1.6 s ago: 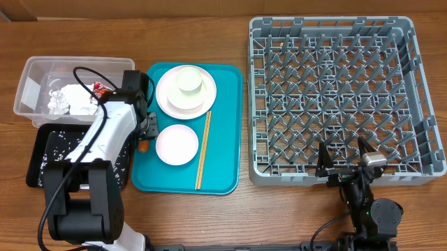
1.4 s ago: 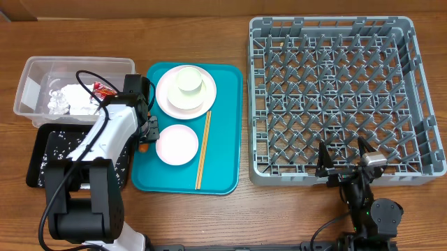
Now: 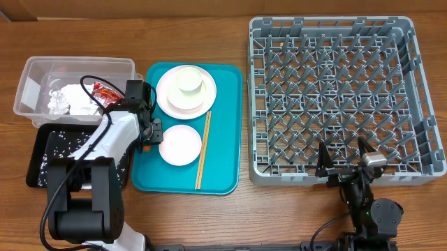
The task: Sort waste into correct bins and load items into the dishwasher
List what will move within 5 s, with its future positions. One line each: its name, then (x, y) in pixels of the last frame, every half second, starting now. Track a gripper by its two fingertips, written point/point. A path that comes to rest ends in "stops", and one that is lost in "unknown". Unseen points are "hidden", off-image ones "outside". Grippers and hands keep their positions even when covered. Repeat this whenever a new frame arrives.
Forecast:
orange carrot: (145, 135) (123, 139) (101, 144) (78, 148) (88, 156) (101, 150) hidden hidden hidden hidden (103, 151)
robot's left gripper: (142, 140)/(154, 138) (145, 144)/(152, 143) (136, 133)/(144, 131) (79, 148)/(85, 142) (91, 162)/(96, 155) (91, 155)/(102, 136) (125, 117)/(138, 106) (165, 79)/(181, 72) (171, 89)/(186, 82) (177, 89)/(180, 88) (173, 83)/(173, 83)

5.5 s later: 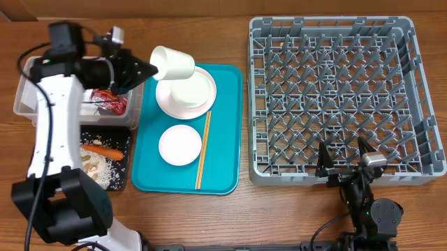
white cup: (172, 63) (187, 72) (203, 81) (221, 90) (223, 88) stops
robot's left gripper: (156, 70)/(156, 70) (160, 79)/(160, 78) (185, 81)/(185, 81) (204, 81)/(204, 81) (205, 72)/(205, 71) (212, 74)/(212, 74) stops
robot's right gripper: (319, 144)/(356, 139) (305, 151)/(338, 140) (304, 153)/(334, 137) (289, 125)/(303, 108) (267, 135)/(266, 118) (241, 125)/(244, 102) (233, 115)/(239, 94) (230, 110)/(234, 92) (230, 109)/(234, 91) (230, 108)/(234, 87) (230, 106)/(235, 84)

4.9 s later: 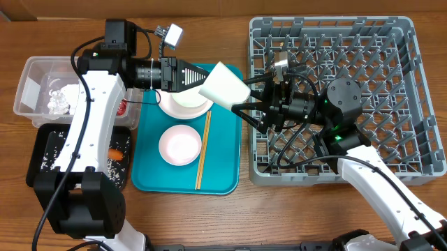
white cup: (225, 86) (226, 89) (224, 91) (229, 131) (210, 159) (210, 177) (212, 181) (212, 182) (207, 181) (218, 138) (229, 96)
small pink bowl: (180, 145) (180, 145) (180, 145) (169, 148) (166, 149) stops
robot's left gripper: (212, 76)/(212, 76) (212, 76)/(212, 76) (211, 76)/(211, 76) (211, 75)/(211, 75) (201, 85)/(201, 85) (185, 131)/(198, 129) (186, 158)/(199, 158) (200, 180)/(212, 180) (216, 177)/(216, 177) (217, 100)/(217, 100) (225, 87)/(225, 87)
robot's right gripper: (230, 108)/(235, 85) (230, 105)/(236, 84) (228, 103)/(233, 87) (229, 102)/(233, 88) (240, 99)/(246, 89) (264, 105)/(272, 102) (291, 118)/(301, 120) (291, 119)/(304, 119) (291, 118)/(304, 118) (288, 105)/(293, 99) (244, 127)/(247, 107)

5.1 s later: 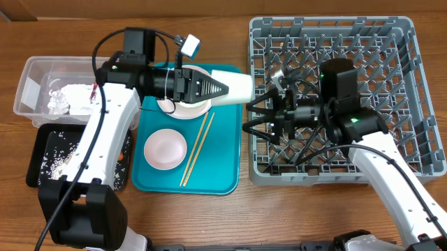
white cup: (231, 88) (232, 92) (232, 96) (234, 96) (235, 97) (234, 97) (240, 97) (274, 90) (301, 103) (322, 128) (324, 134)
robot's left gripper: (227, 88)/(227, 88) (227, 93)/(227, 93) (228, 96)/(228, 96) (230, 97)/(230, 97) (230, 96)/(230, 96) (230, 96)/(230, 96) (228, 95)/(230, 95) (213, 90)/(218, 90) (205, 96)/(212, 95) (201, 99)/(208, 98) (193, 102)/(202, 101)
robot's right gripper: (241, 127)/(246, 105) (239, 116)/(246, 89) (239, 113)/(243, 85) (235, 117)/(236, 87) (235, 113)/(237, 88) (235, 110)/(237, 91) (234, 109)/(238, 92) (267, 94)/(279, 90) (318, 104)/(342, 106) (318, 125)/(341, 129) (314, 130)/(337, 133)

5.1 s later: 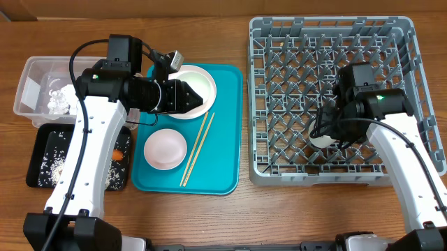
white cup: (323, 134) (323, 134) (321, 135) (317, 136) (315, 137) (308, 137) stops
white bowl: (191, 89) (191, 89) (191, 89) (191, 89) (191, 89) (191, 89) (191, 89) (191, 89) (193, 84) (203, 84) (221, 96)
robot's left gripper: (193, 102)/(201, 101) (191, 102)/(201, 101) (191, 102)/(201, 101) (191, 103)/(201, 101) (191, 103)/(201, 102) (188, 104)/(200, 102) (176, 95)/(189, 93) (171, 96)/(187, 92) (179, 100)/(179, 100) (176, 85)/(177, 85) (203, 100)/(203, 100)
robot's right gripper: (314, 129)/(337, 132) (314, 128)/(336, 132) (314, 130)/(336, 133) (309, 131)/(331, 135) (310, 133)/(332, 136) (303, 132)/(338, 138) (302, 130)/(336, 136) (302, 130)/(336, 136) (302, 130)/(336, 135) (289, 98)/(321, 102) (252, 101)/(277, 97)

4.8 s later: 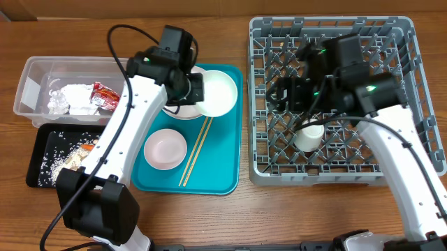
white bowl: (216, 93) (228, 101) (230, 103) (231, 103) (232, 103) (233, 102) (248, 86) (287, 49) (326, 11) (329, 12) (322, 23)
robot's left gripper: (193, 96)/(193, 96) (210, 103)/(210, 103) (211, 104)/(212, 104) (211, 103)/(212, 103) (208, 103)/(218, 103) (205, 77)/(223, 77) (199, 52)/(222, 51) (179, 49)/(214, 46) stops
robot's right gripper: (266, 98)/(292, 97) (247, 101)/(267, 98) (244, 101)/(259, 99) (248, 100)/(255, 99) (252, 101)/(252, 101) (252, 99)/(252, 99) (254, 89)/(254, 89) (324, 21)/(324, 21) (349, 0)/outside (325, 13)/(325, 13) (325, 13)/(325, 13)

